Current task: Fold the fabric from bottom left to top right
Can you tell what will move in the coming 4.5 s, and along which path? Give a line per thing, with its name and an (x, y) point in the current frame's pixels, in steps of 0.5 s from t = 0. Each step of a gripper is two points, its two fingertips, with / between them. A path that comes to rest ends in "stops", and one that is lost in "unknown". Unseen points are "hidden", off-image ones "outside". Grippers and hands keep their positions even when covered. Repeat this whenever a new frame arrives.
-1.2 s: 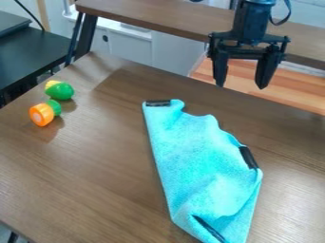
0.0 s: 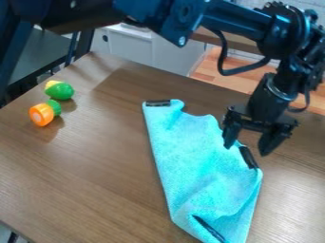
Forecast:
turquoise cloth: (205, 171) (205, 171) (205, 171) (205, 171) (201, 172) (192, 178) (180, 186) (146, 188) (150, 182) (180, 172)
black robot gripper: (227, 149)/(263, 156) (228, 161)/(263, 167) (232, 169)/(263, 174) (238, 172)/(261, 174) (241, 167)/(253, 164) (201, 151)/(212, 148) (147, 154)/(158, 151) (111, 151)/(123, 148) (139, 144)/(151, 142) (192, 137)/(203, 135)

